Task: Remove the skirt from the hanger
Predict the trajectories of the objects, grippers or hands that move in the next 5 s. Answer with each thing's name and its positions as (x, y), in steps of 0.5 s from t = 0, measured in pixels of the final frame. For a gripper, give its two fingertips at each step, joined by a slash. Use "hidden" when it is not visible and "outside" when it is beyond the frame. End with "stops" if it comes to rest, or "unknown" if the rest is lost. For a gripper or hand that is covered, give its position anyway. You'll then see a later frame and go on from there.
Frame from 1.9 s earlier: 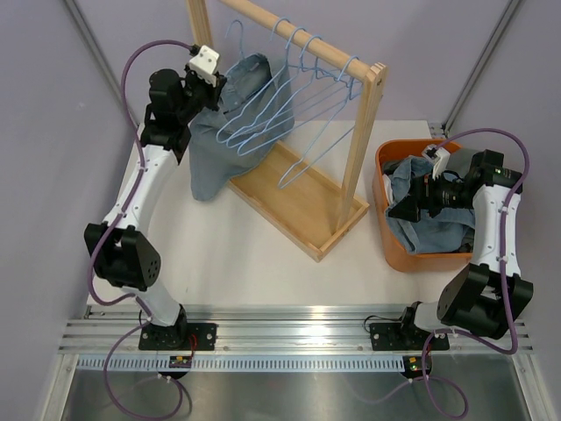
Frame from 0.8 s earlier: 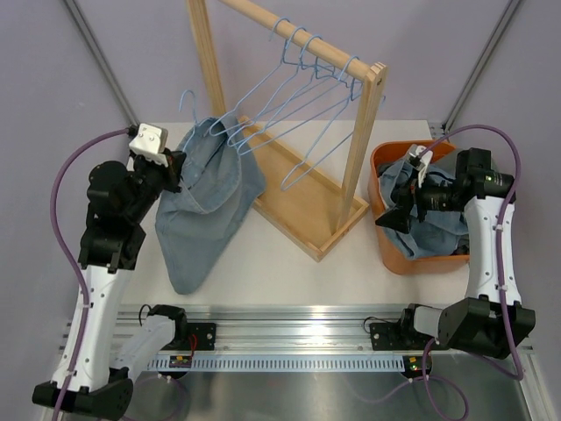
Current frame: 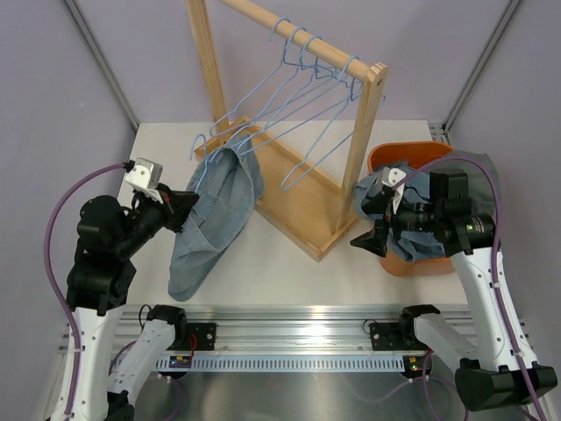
light blue denim skirt: (215, 214) (216, 217) (219, 235) (234, 250) (239, 256) (243, 261) (247, 265) (248, 268) (263, 275) (273, 277) (275, 275)
light blue wire hanger: (211, 179) (212, 185) (219, 207) (240, 223) (248, 229) (254, 234) (260, 240) (268, 244) (279, 252) (289, 254) (293, 251)
robot's left gripper: (198, 193)/(198, 194) (197, 203)/(198, 203) (199, 221)/(199, 221) (216, 236)/(216, 236) (225, 240)/(226, 241) (233, 241)/(233, 242) (244, 247)/(244, 247) (251, 244)/(251, 245) (251, 225)/(256, 249) (284, 244)/(286, 268) (292, 249)/(293, 252)
robot's right gripper: (351, 241)/(359, 211) (380, 211)/(403, 195) (411, 204)/(419, 204) (418, 193)/(443, 193) (392, 207)/(411, 182) (324, 241)/(325, 204) (282, 238)/(283, 201) (283, 239)/(283, 239) (298, 251)/(298, 251) (310, 249)/(310, 249) (311, 247)/(311, 247)

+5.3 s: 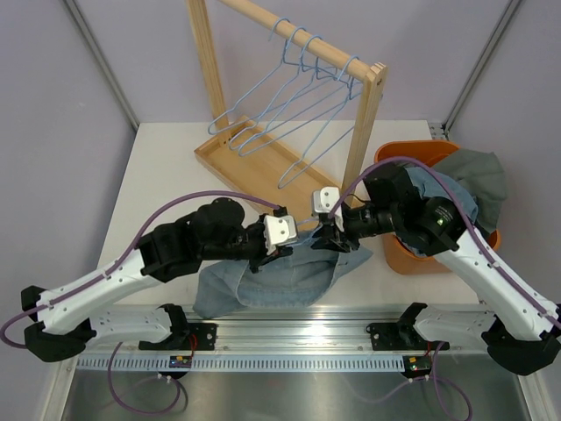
light blue denim skirt: (275, 275) (270, 269) (273, 267) (276, 264) (276, 264) (307, 248) (322, 248) (342, 246) (360, 245) (365, 246) (364, 247)
light blue wire hanger: (294, 249) (289, 240) (290, 236) (291, 232) (291, 232) (302, 221) (311, 222) (321, 223) (328, 222) (312, 221) (279, 229)
robot's left gripper: (293, 252)/(293, 252) (287, 245)/(287, 246) (292, 236)/(293, 236) (292, 233)/(292, 234) (293, 234)/(293, 234) (306, 220)/(306, 221) (319, 217)/(319, 217) (336, 221)/(336, 222) (347, 222)/(347, 222) (331, 223)/(331, 223) (285, 230)/(286, 230)
robot's right gripper: (312, 246)/(311, 236) (321, 244)/(329, 210) (316, 223)/(340, 208) (326, 221)/(338, 213) (331, 218)/(331, 218) (326, 188)/(326, 188) (324, 191)/(324, 191) (334, 186)/(334, 186) (345, 190)/(345, 190) (349, 190)/(349, 190) (357, 191)/(357, 191)

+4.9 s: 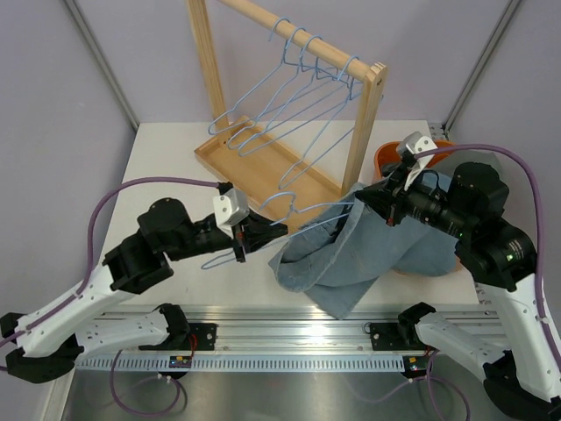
light blue denim skirt: (365, 246) (361, 259) (357, 275) stops
light blue wire hanger: (282, 228) (255, 233) (238, 235) (268, 237) (291, 240) (303, 237) (309, 237) (301, 238) (294, 240) (281, 242) (265, 229)
robot's left gripper: (288, 229)/(288, 230) (234, 234)/(234, 234) (237, 237)/(237, 237) (270, 240)/(270, 240) (302, 243)/(302, 243) (299, 231)/(303, 256) (277, 228)/(283, 247) (285, 243)/(285, 243) (275, 246)/(275, 247) (259, 248)/(259, 248) (242, 235)/(243, 236)
robot's right gripper: (357, 190)/(357, 190) (352, 202)/(352, 202) (342, 233)/(347, 223) (355, 247)/(356, 212) (334, 248)/(331, 227) (331, 239)/(331, 239) (334, 240)/(334, 240) (335, 244)/(335, 243) (335, 253)/(335, 227) (338, 243)/(344, 208) (340, 242)/(348, 209)

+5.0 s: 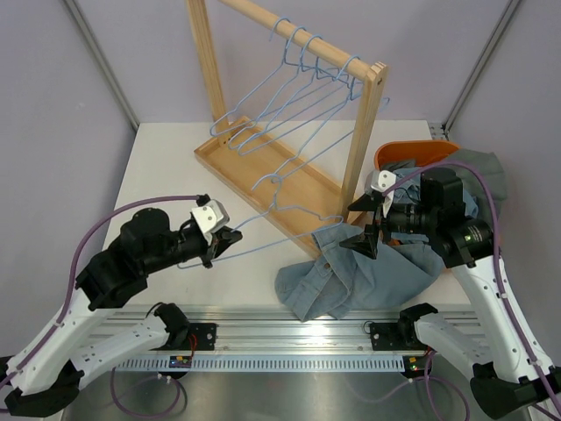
light blue wire hanger: (264, 228) (247, 212) (227, 200) (214, 171) (223, 122) (229, 85) (245, 68) (264, 54) (271, 45) (267, 45) (265, 53)
robot's left gripper: (242, 235)/(243, 235) (229, 226)/(230, 226) (216, 217)/(216, 217) (202, 194)/(203, 194) (211, 137)/(212, 137) (216, 103)/(216, 103) (234, 69)/(234, 69) (252, 59)/(252, 59) (256, 49)/(256, 49) (250, 46)/(250, 46) (245, 64)/(245, 65)
robot's right gripper: (340, 242)/(348, 209) (343, 243)/(352, 211) (343, 242)/(353, 210) (344, 240)/(355, 209) (346, 239)/(358, 208) (348, 240)/(360, 208) (348, 240)/(361, 209) (349, 243)/(361, 211) stops

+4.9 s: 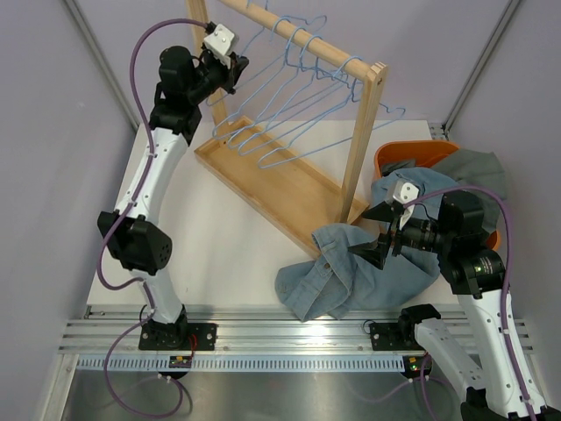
light blue denim skirt: (356, 275) (356, 275) (356, 275) (356, 275) (358, 271) (379, 236) (439, 154) (443, 159) (435, 179) (427, 200) (426, 203)
light blue wire hanger: (266, 51) (263, 64) (262, 66) (261, 66) (261, 67) (260, 70) (261, 71) stops
robot's left gripper: (246, 59)/(247, 60) (224, 63)/(243, 75) (171, 93)/(208, 103) (173, 165)/(206, 169) (183, 182)/(213, 181) (180, 184)/(211, 186) (179, 184)/(210, 187) (174, 184)/(207, 190) (174, 186)/(207, 192) (177, 188)/(209, 194) (183, 188)/(214, 193)
robot's right gripper: (349, 246)/(361, 215) (351, 249)/(362, 217) (359, 252)/(368, 221) (364, 254)/(373, 229) (365, 247)/(365, 247) (396, 186)/(396, 186) (506, 59)/(506, 59) (559, 59)/(559, 59) (509, 101)/(509, 101) (424, 182)/(424, 182) (423, 192)/(425, 192)

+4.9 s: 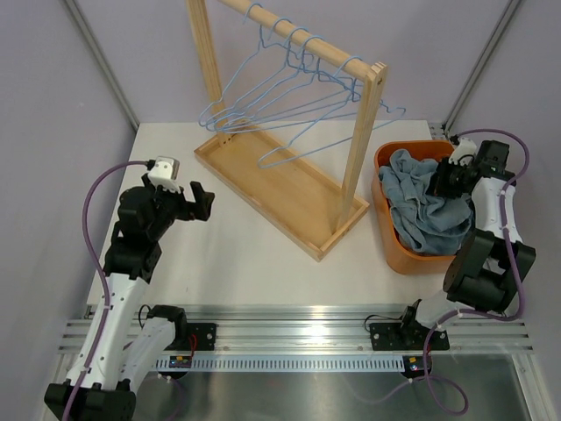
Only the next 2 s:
robot's left gripper: (182, 188)/(213, 194) (186, 183)/(216, 187) (186, 178)/(216, 183) (185, 176)/(215, 181) (182, 177)/(213, 180)
robot's right gripper: (423, 192)/(424, 192) (426, 190)/(440, 190) (436, 183)/(469, 180) (443, 164)/(481, 160) (449, 163)/(488, 167)

